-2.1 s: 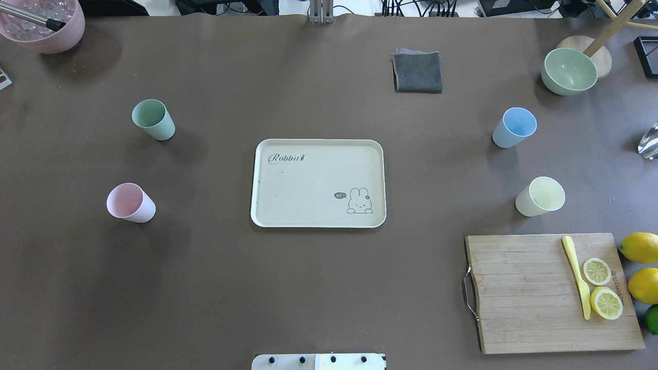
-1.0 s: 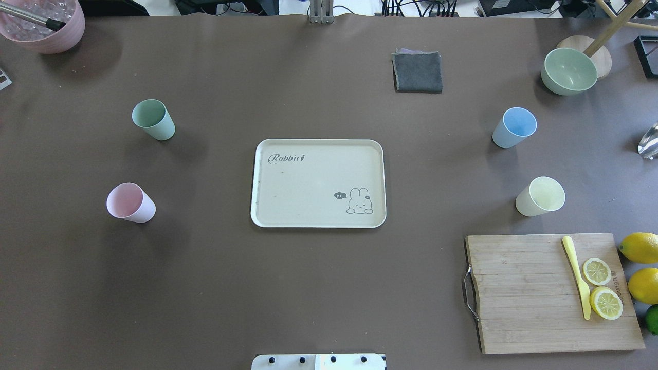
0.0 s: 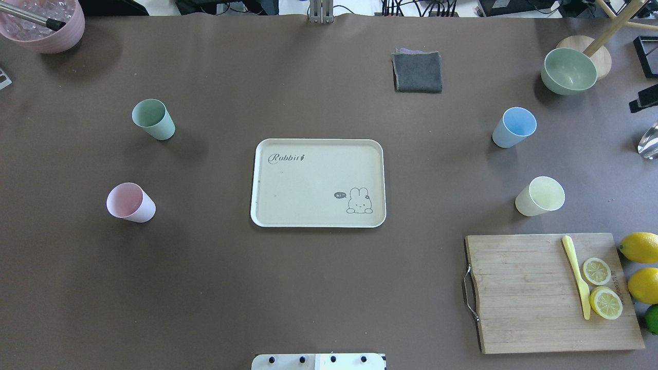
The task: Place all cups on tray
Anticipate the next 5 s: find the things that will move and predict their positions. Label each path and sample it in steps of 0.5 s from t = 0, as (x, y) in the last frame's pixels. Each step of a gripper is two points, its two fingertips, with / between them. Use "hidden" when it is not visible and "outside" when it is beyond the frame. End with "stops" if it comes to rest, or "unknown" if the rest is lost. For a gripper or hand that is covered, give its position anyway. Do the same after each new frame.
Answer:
green cup: (154, 119) (154, 119) (154, 119) (159, 117) (167, 113) (199, 121) (242, 134) (269, 143) (272, 147) stops
robot's left gripper: outside (74, 83)/(109, 87) (115, 101)/(145, 106) (134, 118)/(152, 121) (149, 116)/(150, 116) (183, 105)/(184, 105) (239, 130)/(240, 130) (256, 145)/(257, 145) (252, 141)/(267, 141) (200, 107)/(239, 110) (178, 102)/(217, 107)
robot's right gripper: (625, 109)/outside (569, 115)/(609, 112) (565, 116)/(605, 112) (565, 117)/(605, 113) (566, 118)/(606, 115) (568, 120)/(608, 117) (571, 123)/(610, 120) (569, 123)/(609, 120) (567, 122)/(605, 119) (551, 114)/(588, 112) (527, 122)/(559, 120)

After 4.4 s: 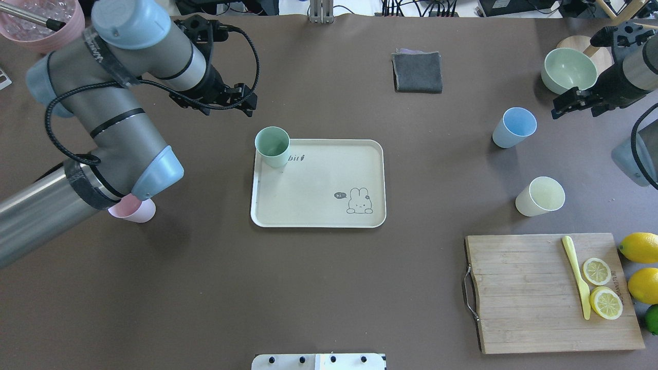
blue cup: (514, 127) (514, 127) (507, 126) (481, 119) (412, 127) (382, 135) (369, 141) (358, 147) stops
pink cup: (131, 202) (131, 202) (131, 202) (131, 202) (131, 202) (131, 202) (131, 202) (131, 202) (131, 202) (133, 202) (148, 196)
robot's left gripper: (209, 110)/(246, 112) (179, 102)/(218, 106) (175, 102)/(214, 107) (174, 103)/(213, 108) (138, 100)/(177, 107) (102, 109)/(141, 117) (90, 117)/(130, 125) (65, 154)/(106, 162) (84, 197)/(122, 204) (95, 203)/(126, 209) (125, 203)/(127, 203)
robot's right gripper: (554, 115)/(591, 113) (530, 120)/(563, 118) (519, 130)/(536, 129) (498, 122)/(499, 122) (424, 128)/(426, 128) (377, 149)/(378, 150) (361, 141)/(378, 146) (364, 117)/(402, 126) (421, 97)/(463, 102) (455, 94)/(498, 97) (492, 113)/(535, 113)

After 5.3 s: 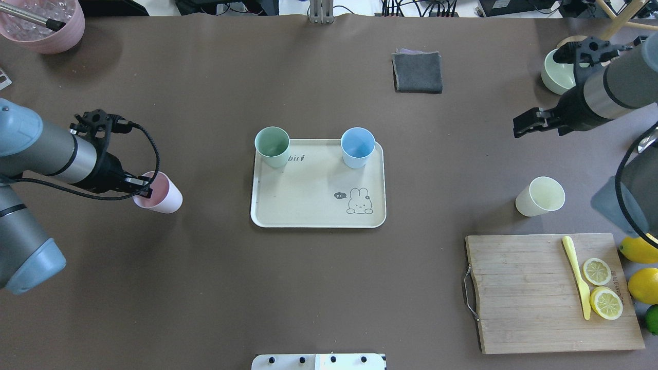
pink cup: (157, 192) (227, 191) (266, 194) (272, 193) stops
pale yellow cup: (540, 196) (540, 196) (540, 196) (540, 196) (540, 196) (536, 196) (507, 190) (429, 173) (397, 178) (373, 187) (363, 191)
robot's left gripper: (147, 193)/(148, 194) (215, 194)/(216, 194) (256, 195)/(258, 195) (253, 184)/(271, 184) (213, 137)/(254, 136) (188, 115)/(229, 115) (181, 117)/(222, 117) (164, 115)/(204, 117) (160, 114)/(200, 117) (156, 112)/(197, 115) (102, 103)/(143, 109)
robot's right gripper: (516, 133)/(557, 131) (546, 162)/(585, 160) (551, 165)/(590, 164) (556, 171)/(595, 170) (550, 188)/(589, 186) (544, 199)/(576, 197) (522, 187)/(524, 188) (441, 174)/(443, 174) (382, 188)/(384, 188) (368, 168)/(392, 174) (438, 135)/(480, 139)

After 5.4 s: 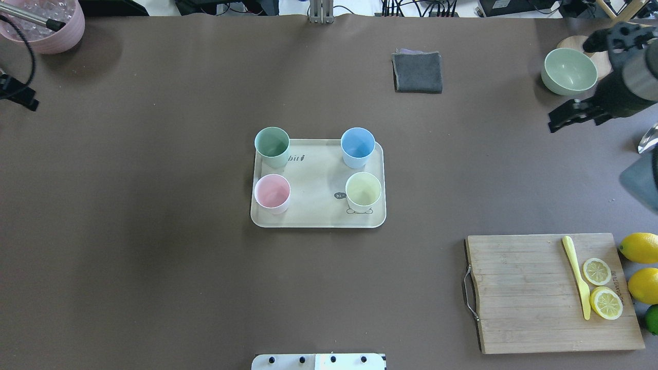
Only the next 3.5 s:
robot's left gripper: outside/(21, 106) outside outside outside outside outside outside outside
robot's right gripper: (562, 128)/(605, 121) outside outside outside stops

